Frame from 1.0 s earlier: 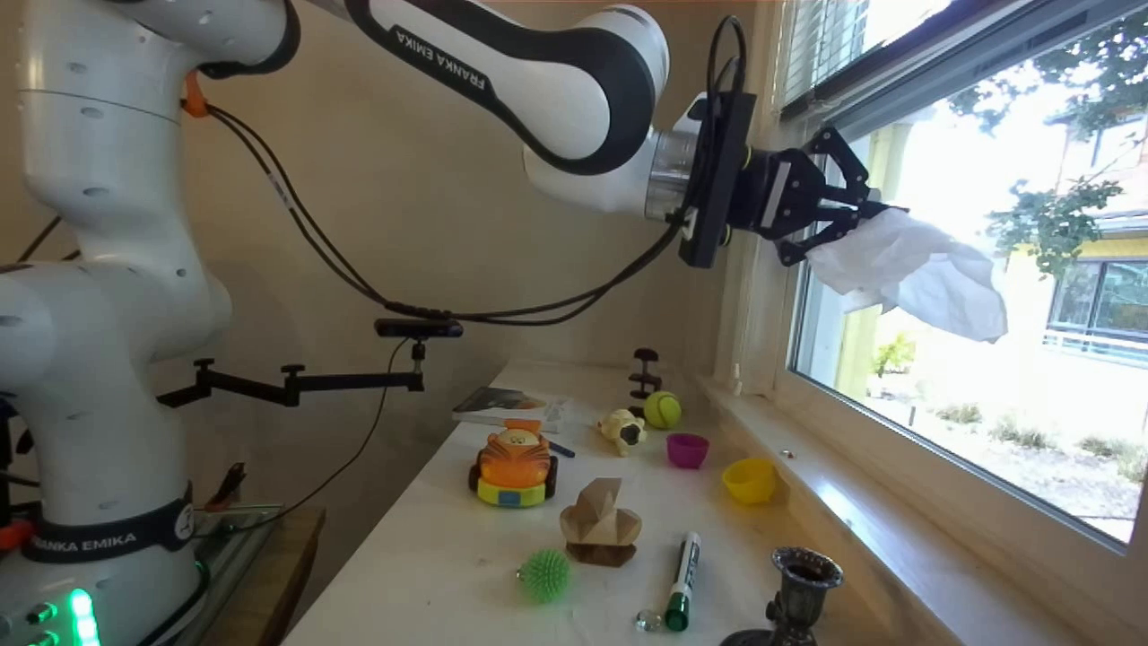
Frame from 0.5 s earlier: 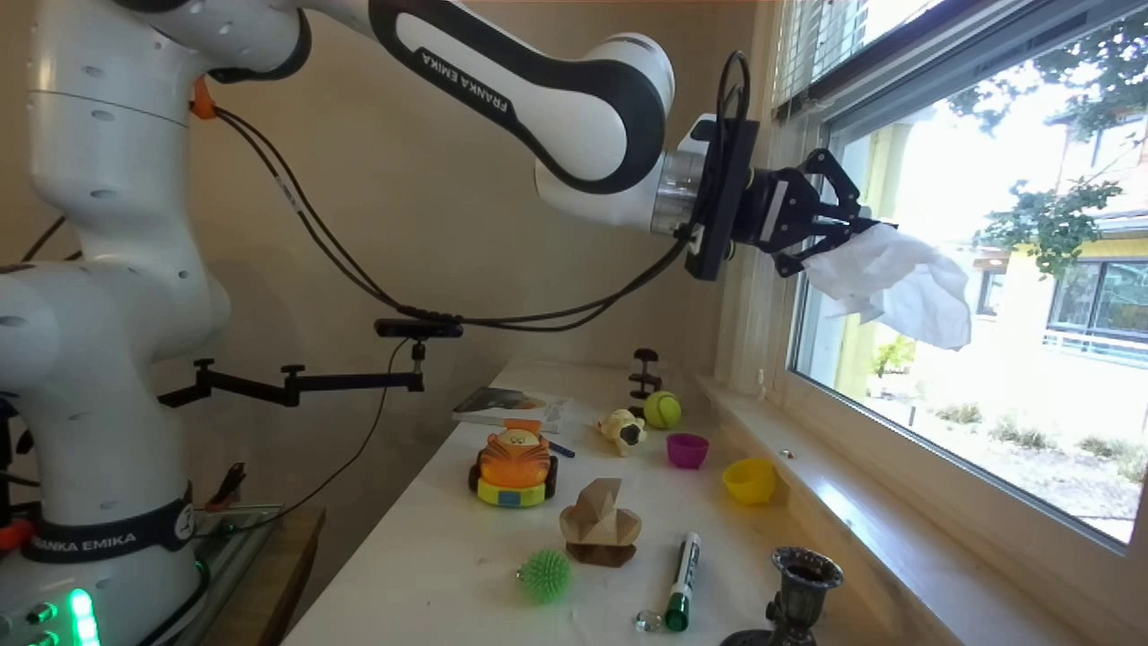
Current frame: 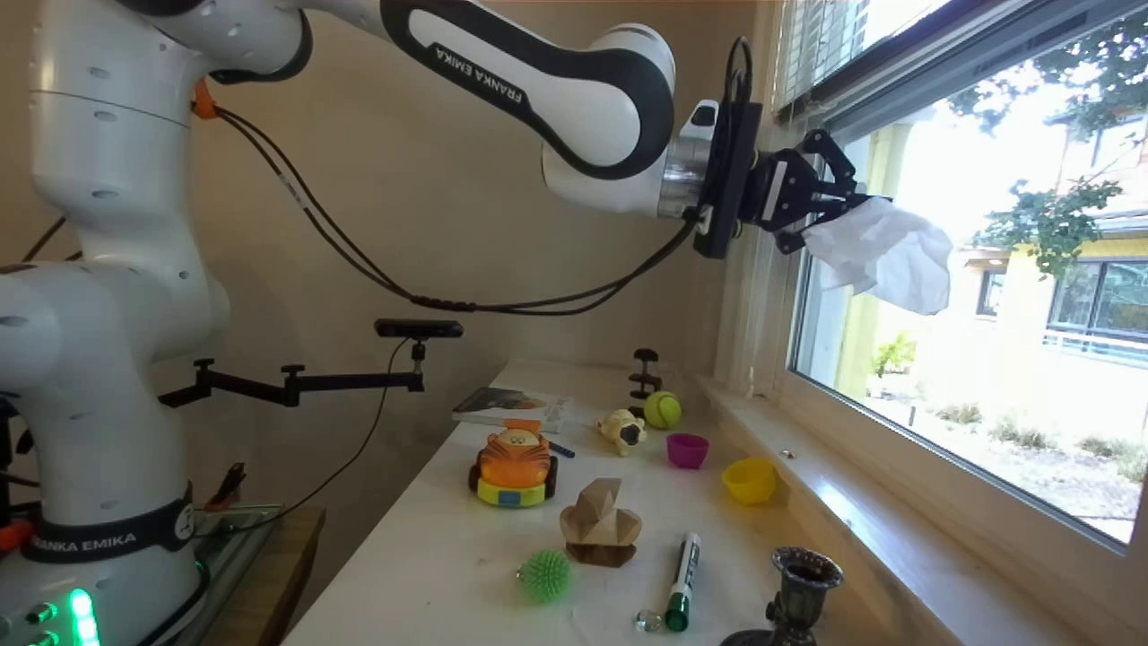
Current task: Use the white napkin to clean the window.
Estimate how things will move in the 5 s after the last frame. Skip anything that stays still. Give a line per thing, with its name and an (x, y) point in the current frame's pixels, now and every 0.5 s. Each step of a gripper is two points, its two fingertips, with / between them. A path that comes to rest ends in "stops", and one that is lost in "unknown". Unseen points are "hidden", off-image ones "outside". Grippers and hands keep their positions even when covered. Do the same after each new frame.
white napkin: (883, 251) (876, 211) (859, 216) (842, 224) (839, 223) (836, 223) (832, 249) (801, 273) (771, 276) (756, 288) (725, 315)
gripper: (884, 207)/(884, 209) (885, 167)/(885, 168) (882, 173)/(882, 174) (849, 183)/(848, 184) (851, 184)/(851, 186) (847, 183)/(847, 184) (851, 204)/(850, 205) (818, 233)/(818, 233) (783, 240)/(782, 240) (782, 245)/(781, 245) (727, 285)/(727, 285)

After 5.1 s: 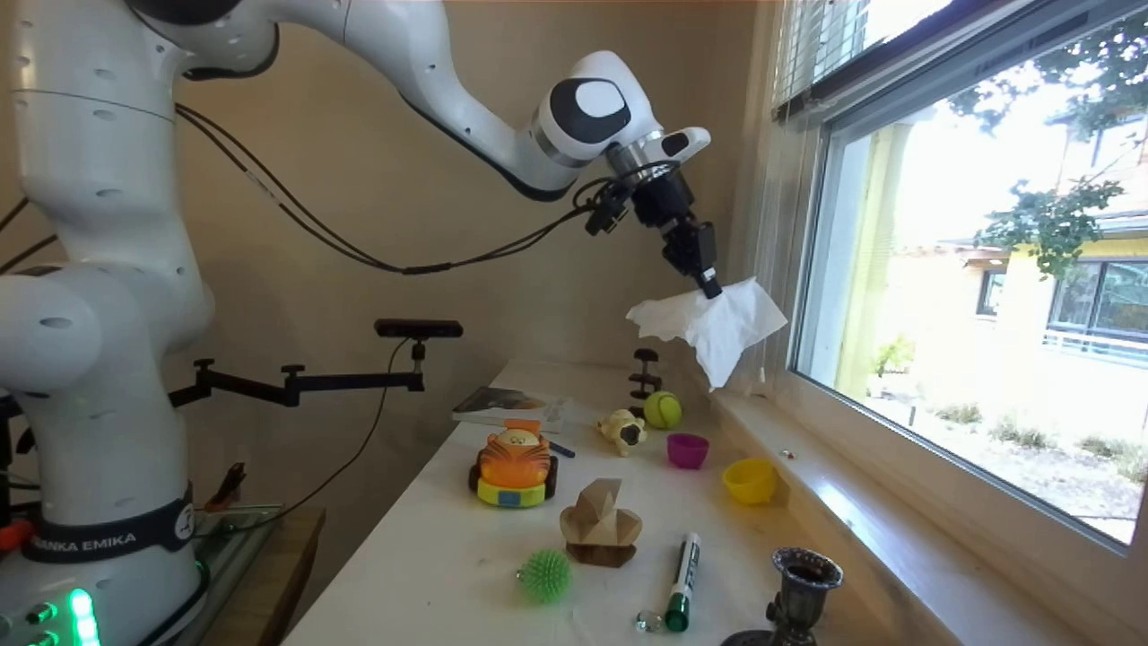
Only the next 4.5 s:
white napkin: (712, 325) (695, 330) (676, 340) (658, 362) (640, 384) (622, 404) (612, 450) (610, 474) stops
gripper: (716, 295)/(716, 296) (700, 302)/(700, 302) (682, 302)/(682, 302) (655, 345)/(655, 345) (641, 353)/(641, 353) (624, 349)/(624, 348) (619, 349)/(617, 343) (648, 322)/(640, 310) (648, 325)/(640, 312) (621, 336)/(624, 315)

